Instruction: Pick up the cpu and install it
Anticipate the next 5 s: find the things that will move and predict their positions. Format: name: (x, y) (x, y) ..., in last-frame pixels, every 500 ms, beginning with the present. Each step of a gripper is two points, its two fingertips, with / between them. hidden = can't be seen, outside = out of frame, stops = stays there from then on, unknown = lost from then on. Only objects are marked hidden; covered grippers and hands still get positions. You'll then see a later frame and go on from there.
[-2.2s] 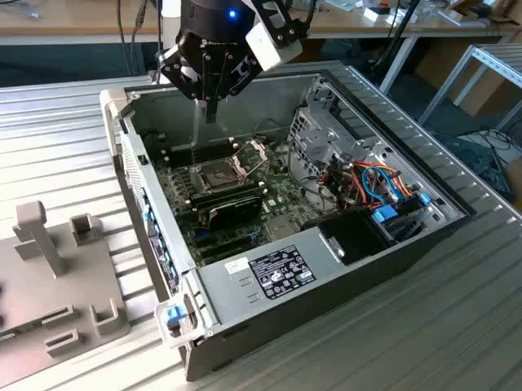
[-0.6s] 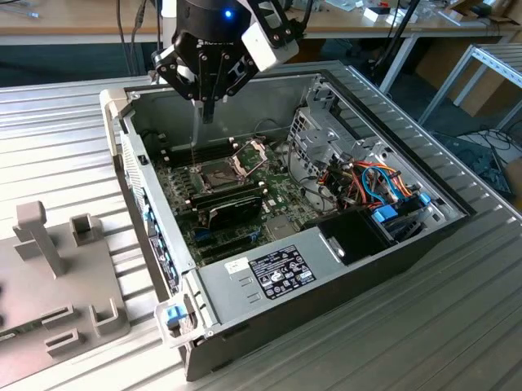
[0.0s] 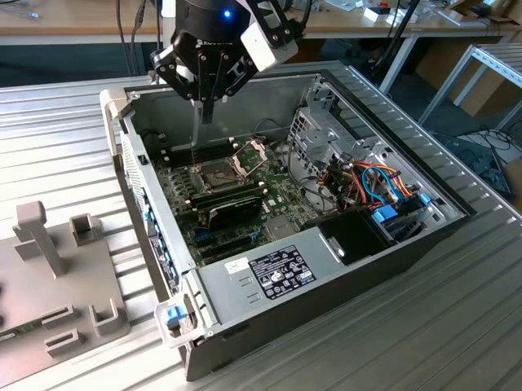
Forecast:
gripper: (205, 119)/(205, 119) (205, 119)/(204, 119) (202, 119)/(201, 119) (200, 119)/(200, 120) (198, 120)/(197, 120) (197, 120)/(197, 120) (195, 120)/(194, 121) (193, 121)/(192, 121) (191, 121)/(190, 121) stops

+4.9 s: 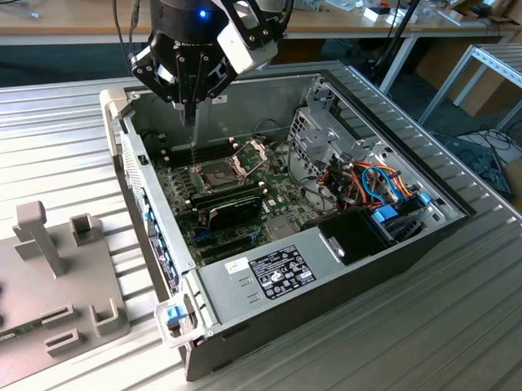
gripper: (188, 122)/(188, 122) (187, 122)/(187, 122) (187, 122)/(186, 122) (185, 122)/(185, 122) (184, 122)/(184, 122) (183, 122)/(182, 123) (182, 123)/(181, 123) (180, 123)/(180, 123) stops

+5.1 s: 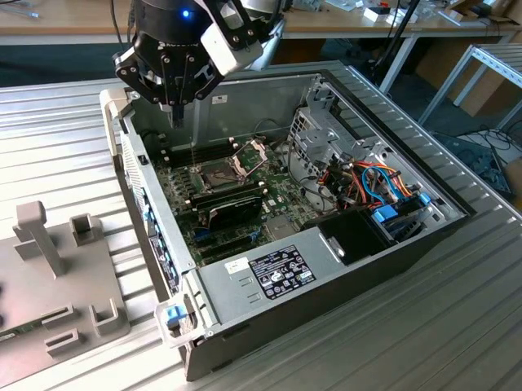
gripper: (177, 123)/(177, 124) (176, 124)/(176, 124) (176, 124)/(175, 124) (174, 124)/(174, 124) (172, 124)/(172, 124) (170, 125)/(170, 125) (167, 125)/(167, 125) (162, 126)/(161, 126) (159, 127)/(158, 127) stops

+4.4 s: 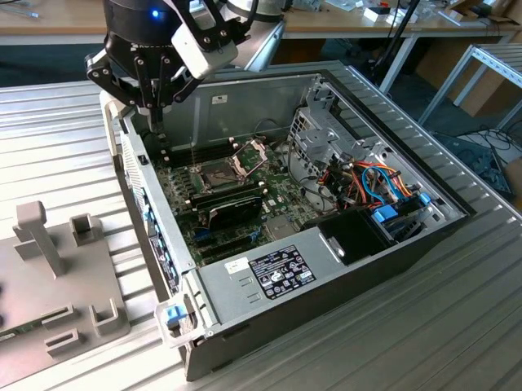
gripper: (157, 127)/(157, 127) (156, 127)/(156, 127) (156, 127)/(155, 127) (155, 127)/(155, 127) (155, 127)/(154, 128) (152, 128)/(152, 128) (148, 129)/(147, 129) (143, 130)/(142, 130) (133, 131)/(132, 131) (125, 133)/(124, 133) (121, 133)/(121, 133)

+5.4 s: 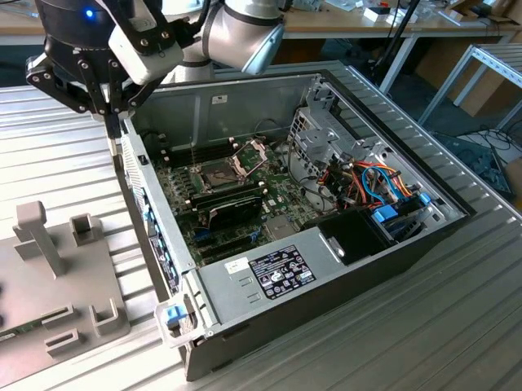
gripper: (116, 134)/(116, 134) (111, 135)/(111, 135) (103, 137)/(103, 137) (99, 137)/(98, 137) (95, 138)/(95, 138) (91, 139)/(91, 139) (86, 140)/(85, 140) (79, 141)/(78, 141) (71, 142)/(70, 142) (61, 144)/(61, 144) (55, 145)/(54, 145)

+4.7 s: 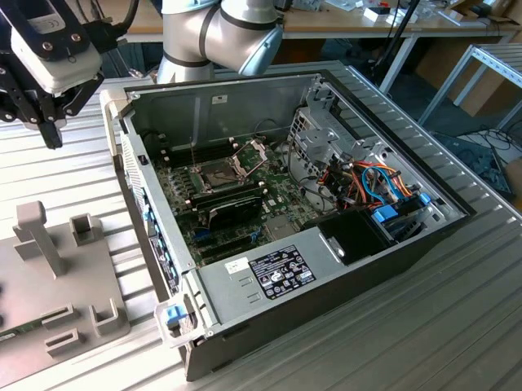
gripper: (59, 144)/(58, 144) (52, 146)/(52, 146) (46, 147)/(45, 147) (40, 148)/(39, 148) (34, 149)/(33, 149) (27, 150)/(27, 150) (24, 151)/(23, 151) (23, 151)/(22, 151) (22, 151)/(21, 151) (18, 152)/(18, 152) (13, 152)/(13, 152)

